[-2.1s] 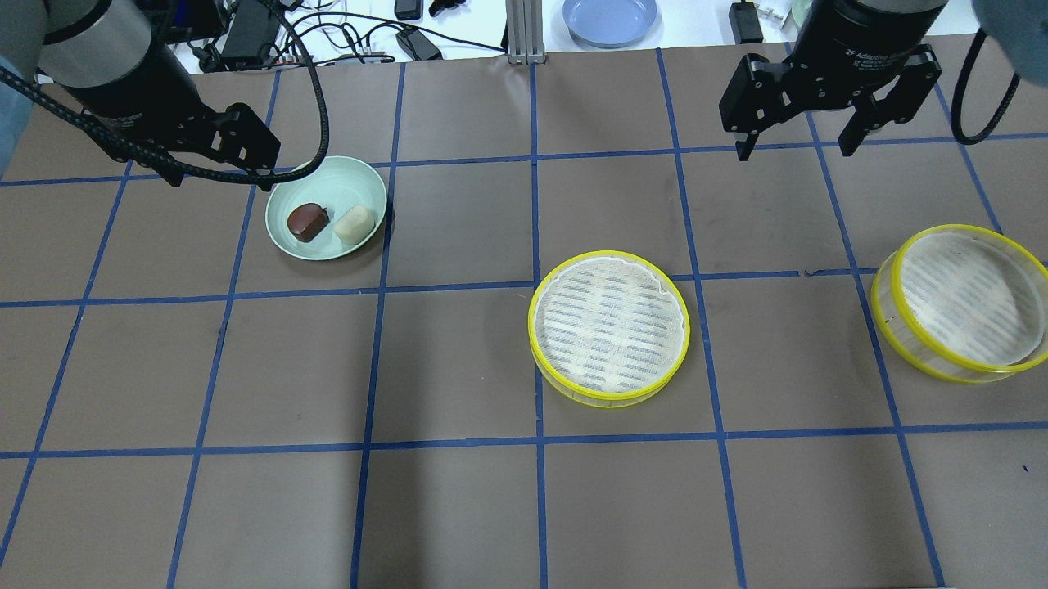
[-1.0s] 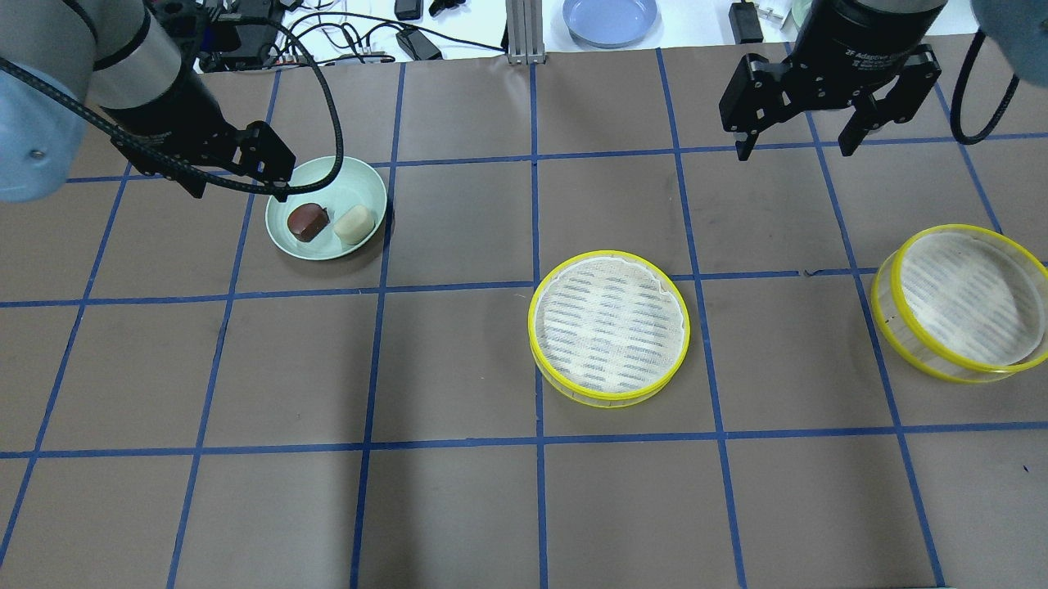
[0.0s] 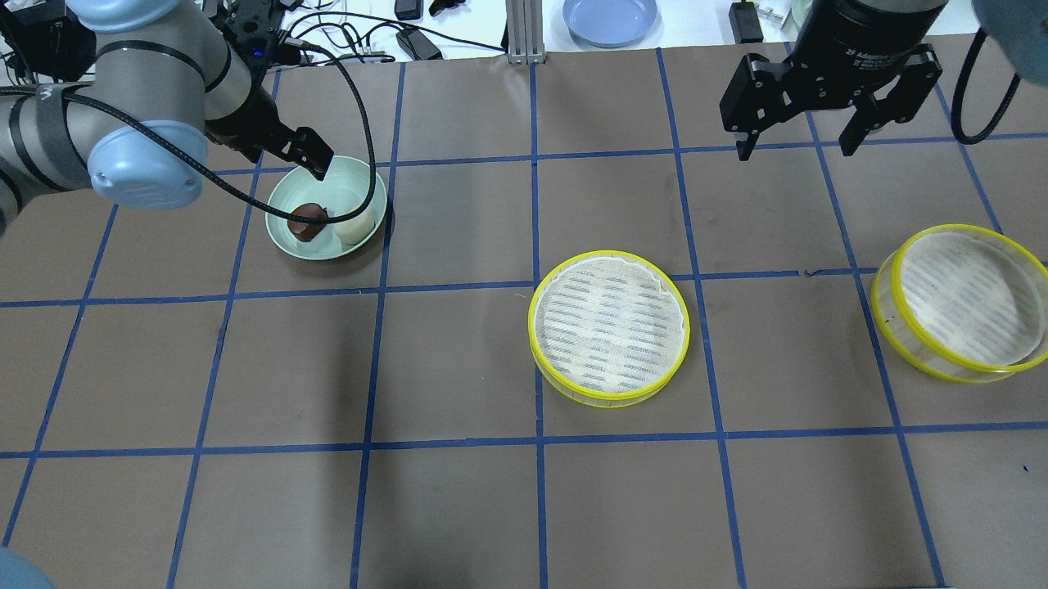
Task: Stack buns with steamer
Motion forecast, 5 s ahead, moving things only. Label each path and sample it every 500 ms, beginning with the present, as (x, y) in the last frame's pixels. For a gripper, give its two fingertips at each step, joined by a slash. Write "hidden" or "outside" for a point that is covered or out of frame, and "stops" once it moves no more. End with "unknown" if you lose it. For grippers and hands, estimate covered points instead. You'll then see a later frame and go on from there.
white bun: (352, 224) (352, 224) (350, 223) (349, 222) (347, 220) (344, 205) (362, 194) (459, 222) (545, 279) (574, 335) (590, 329)
robot's left gripper: (262, 159)/(322, 174) (292, 171)/(342, 190) (326, 199)/(364, 215) (338, 214)/(365, 226) (342, 214)/(345, 216) (342, 200)/(344, 201) (346, 184)/(349, 185) (454, 203)/(457, 202) (557, 276)/(560, 275) (566, 323)/(570, 322) (547, 322)/(589, 308)
robot's right gripper: (745, 152)/(840, 149) (746, 152)/(841, 149) (749, 152)/(845, 148) (750, 152)/(846, 147) (750, 152)/(846, 147) (748, 153)/(843, 149) (805, 181)/(892, 174) (946, 206)/(1021, 203) (1017, 241)/outside (1008, 275)/outside (1026, 274)/(1033, 271)

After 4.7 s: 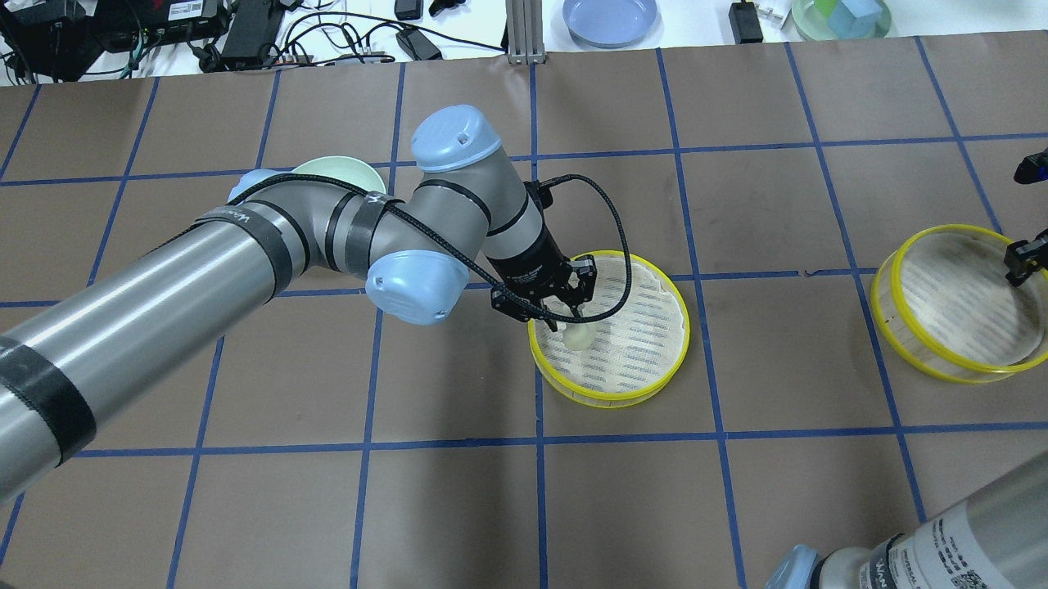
white bun: (578, 335) (602, 328) (639, 345) hidden hidden hidden hidden hidden hidden hidden hidden
brown bun: hidden hidden (306, 221) (306, 221) (306, 221) (306, 221) (306, 221) (305, 224) (303, 212) (319, 195) (382, 185)
yellow-rimmed steamer tray: (963, 304) (950, 296) (906, 283) (779, 280) (643, 282) (623, 302) (614, 310) stops
robot's left gripper: (560, 325)/(578, 319) (534, 315)/(592, 295) (507, 281)/(564, 258) (396, 224)/(454, 212) (308, 198)/(367, 203) (266, 202)/(316, 223) (280, 199)/(326, 222) (288, 209)/(330, 231) (304, 216)/(316, 223) (311, 185)/(319, 188) (380, 178)/(386, 177)
robot's right gripper: (1014, 277)/(1042, 270) (1028, 271)/(1033, 270) (988, 264)/(994, 263) (865, 259)/(871, 258) (722, 274)/(728, 273) (697, 295)/(703, 294) (692, 300)/(698, 300) (690, 303)/(696, 302) (689, 300)/(697, 300) (674, 225)/(736, 220) (700, 161)/(793, 157)

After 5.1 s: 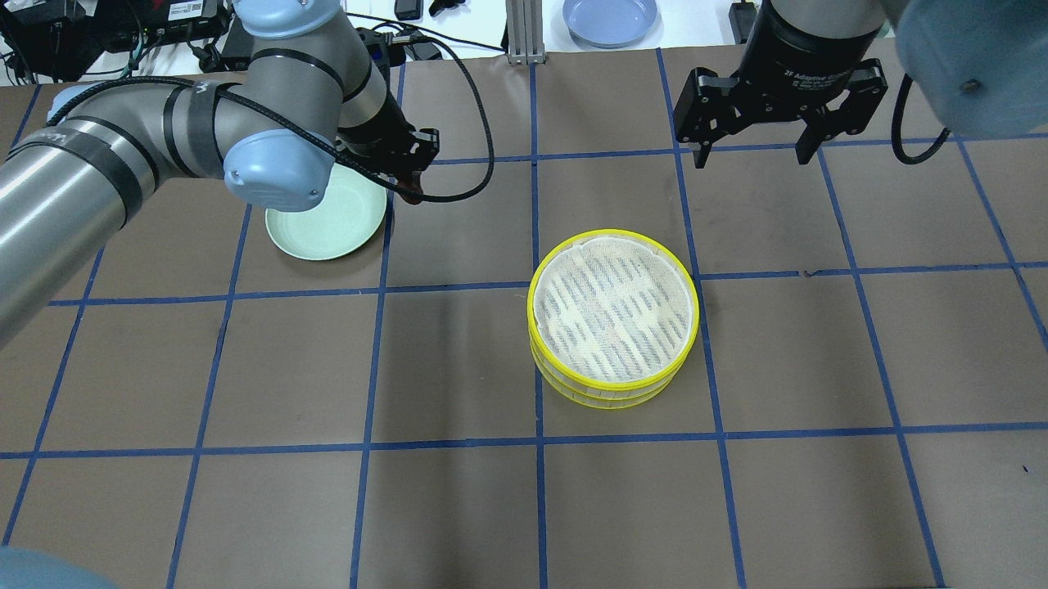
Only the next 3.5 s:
brown bun: (411, 188) (526, 237) (564, 284) (568, 298) (571, 306) stops
robot's left gripper: (413, 183)/(419, 182) (531, 235)/(537, 232) (559, 279)/(566, 275) (539, 300)/(592, 271) (534, 295)/(592, 258) (446, 228)/(508, 201) (322, 193)/(394, 181) (219, 177)/(303, 172)

